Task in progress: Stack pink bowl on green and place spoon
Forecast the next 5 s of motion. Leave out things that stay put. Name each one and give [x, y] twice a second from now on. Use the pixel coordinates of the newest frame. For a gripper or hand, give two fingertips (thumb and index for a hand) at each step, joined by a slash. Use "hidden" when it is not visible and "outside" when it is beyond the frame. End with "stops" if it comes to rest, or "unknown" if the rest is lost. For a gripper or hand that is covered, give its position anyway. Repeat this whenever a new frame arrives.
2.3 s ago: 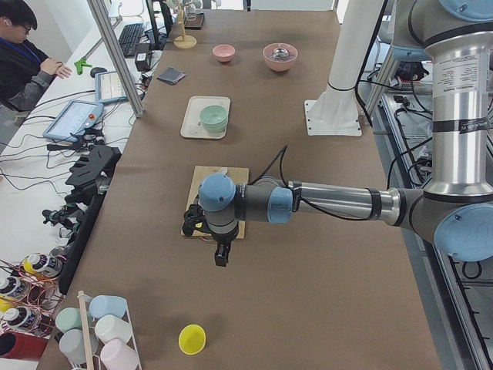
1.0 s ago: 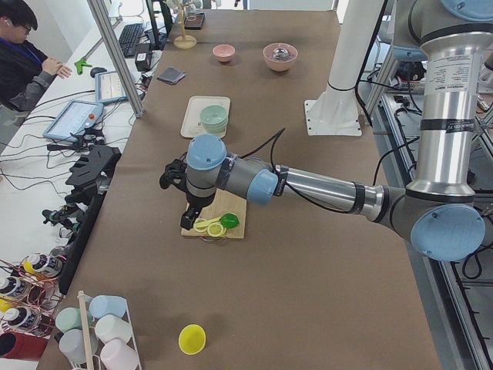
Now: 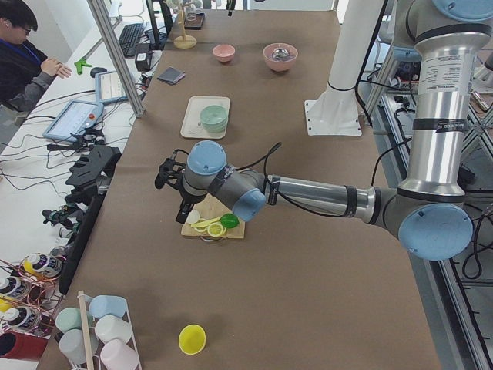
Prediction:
small pink bowl: [223, 53] [223, 53] [223, 53] [224, 54] [220, 54] [211, 55] [208, 66] [212, 90] [214, 103] [213, 107] [212, 112]
robot's left gripper: [185, 216]/[194, 192] [191, 207]/[194, 185] [192, 203]/[195, 181] [192, 201]/[195, 179] [192, 201]/[194, 178] [192, 201]/[195, 179] [193, 200]/[196, 178] [194, 200]/[197, 178] stops
robot's right gripper: [230, 20]/[228, 15] [229, 35]/[230, 29] [223, 48]/[224, 43] [224, 51]/[224, 49] [223, 48]/[224, 48] [210, 48]/[210, 47] [204, 64]/[204, 64] [211, 84]/[211, 84] [214, 99]/[214, 99] [213, 102]/[213, 102] [214, 104]/[214, 104]

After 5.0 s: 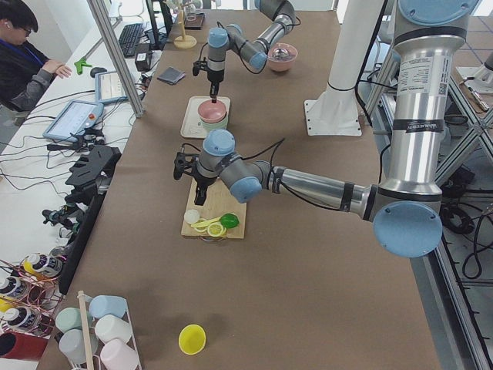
white spoon: hidden hidden hidden hidden [213, 177] [213, 177] [213, 177] [213, 177] [213, 177] [213, 171] [211, 157]
human hand on the left: [60, 62]/[64, 65] [60, 63]/[64, 65] [60, 63]/[64, 65] [60, 63]/[65, 66] [60, 63]/[65, 66] [60, 63]/[65, 66] [60, 63]/[65, 66] [60, 63]/[65, 66] [60, 63]/[65, 66] [51, 57]/[56, 58] [32, 44]/[37, 40]
robot's left gripper: [197, 202]/[200, 180] [197, 202]/[200, 180] [197, 202]/[200, 180] [197, 202]/[199, 180] [208, 195]/[204, 174] [216, 185]/[208, 168] [211, 183]/[204, 169] [209, 183]/[205, 175] [210, 183]/[207, 178] [210, 183]/[208, 179] [209, 169]/[208, 166]
robot's right gripper: [214, 104]/[214, 104] [216, 106]/[216, 106] [215, 107]/[215, 106] [210, 107]/[212, 101] [202, 84]/[205, 74] [197, 53]/[199, 44] [203, 30]/[203, 23] [206, 27]/[206, 20] stops

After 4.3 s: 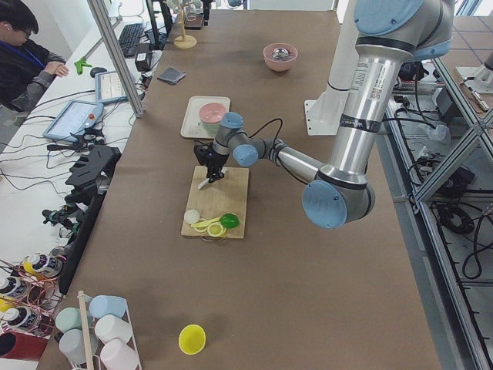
white spoon: [213, 177] [212, 163] [210, 148] [206, 130] [203, 114] [206, 116] [209, 117] [210, 118] hidden hidden [210, 118]
human hand on the left: [60, 63]/[65, 66] [41, 50]/[46, 48] [22, 37]/[28, 32] [22, 40]/[27, 34] [21, 42]/[26, 35] [20, 36]/[26, 33] [19, 29]/[25, 30] [18, 25]/[25, 29] outside outside outside
robot's left gripper: [210, 184]/[208, 178] [210, 179]/[209, 176] [206, 151]/[205, 148] [198, 124]/[196, 122] [203, 119]/[201, 117] [210, 118]/[208, 116] [211, 119]/[208, 114] [214, 123]/[211, 110] [201, 152]/[207, 139] [192, 207]/[206, 190] [206, 259]/[221, 236]
robot's right gripper: [206, 27]/[206, 20] [207, 27]/[207, 20] [216, 29]/[216, 21] [227, 26]/[228, 19] [232, 24]/[233, 17] [232, 24]/[234, 16] stops

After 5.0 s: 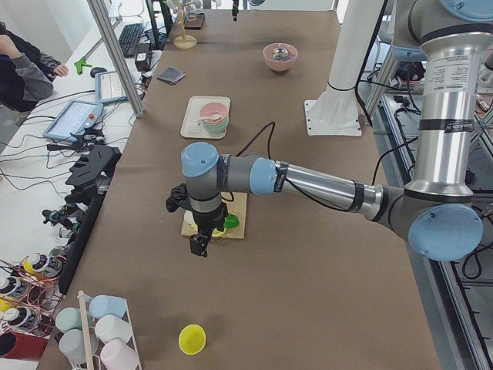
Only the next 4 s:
robot's left gripper: [204, 256]/[220, 233] [214, 279]/[228, 253] [218, 273]/[223, 245] [215, 264]/[220, 237] stops
robot's right gripper: [236, 23]/[237, 16] [236, 21]/[237, 14] [240, 15]/[242, 8] [246, 14]/[247, 7] [245, 14]/[247, 7] [245, 14]/[246, 7] [247, 16]/[247, 10] [250, 16]/[251, 10] [254, 17]/[254, 10]

